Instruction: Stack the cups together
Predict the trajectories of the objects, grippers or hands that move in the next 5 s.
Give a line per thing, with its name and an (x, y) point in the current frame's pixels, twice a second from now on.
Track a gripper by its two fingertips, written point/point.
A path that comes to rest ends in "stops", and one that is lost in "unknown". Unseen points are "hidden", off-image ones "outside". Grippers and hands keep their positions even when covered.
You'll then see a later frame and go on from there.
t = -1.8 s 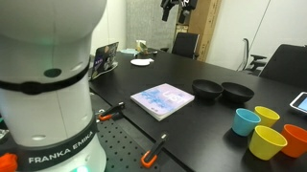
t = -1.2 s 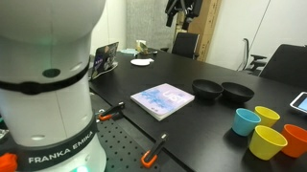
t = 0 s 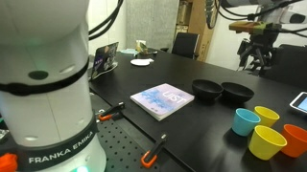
yellow cup: (266, 117) (266, 117) (266, 117) (266, 117) (266, 117) (264, 116) (260, 111) (259, 102) (257, 100) (256, 98) (253, 103)
gripper: (261, 74)/(242, 66) (272, 97)/(252, 88) (267, 107)/(250, 97) (266, 111)/(250, 101) (259, 112)/(250, 105) (257, 113)/(256, 112) (255, 107)/(255, 107) (259, 87)/(258, 86) (261, 84)/(260, 83) (254, 91)/(253, 91) (249, 98)/(248, 98)

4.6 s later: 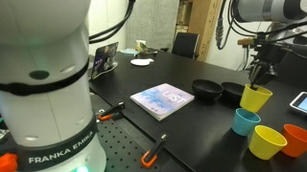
yellow cup: (255, 98) (252, 104) (251, 110) (248, 117) stops
gripper: (252, 93)/(251, 93) (248, 99)/(248, 99) (249, 103)/(247, 102) (256, 102)/(248, 95) (280, 100)/(267, 90) (290, 109)/(275, 98) (290, 119)/(276, 107) (303, 130)/(288, 116) (305, 137)/(291, 123) (300, 140)/(291, 131) (294, 138)/(293, 137)

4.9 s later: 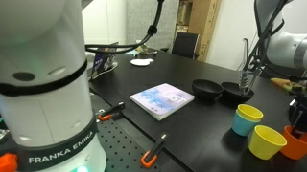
orange cup: (295, 142) (301, 141) (305, 125) (292, 105) (258, 96) (253, 95) (256, 102) (251, 111) stops
gripper: (295, 138)/(292, 136) (299, 139)/(298, 138) (305, 121)/(305, 120) (289, 100)/(288, 99) (252, 91)/(251, 91) (247, 91)/(246, 90) (250, 97)/(249, 96) (252, 101)/(245, 97) (269, 102)/(254, 93) outside/(288, 107) outside/(295, 123)

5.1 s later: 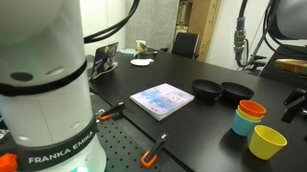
yellow cup: (267, 142) (267, 142) (267, 142) (267, 142) (268, 143) (277, 135) (292, 115) (305, 96) (284, 94) (263, 92) (255, 97)
gripper: outside/(287, 123) (303, 155)/(279, 132) (290, 159)/(268, 135) (283, 162)/(266, 140) (275, 160)/(269, 151) (280, 158)/(279, 156) outside outside (270, 90)/(269, 89) (264, 95)/(263, 94) (258, 103)/(258, 102)

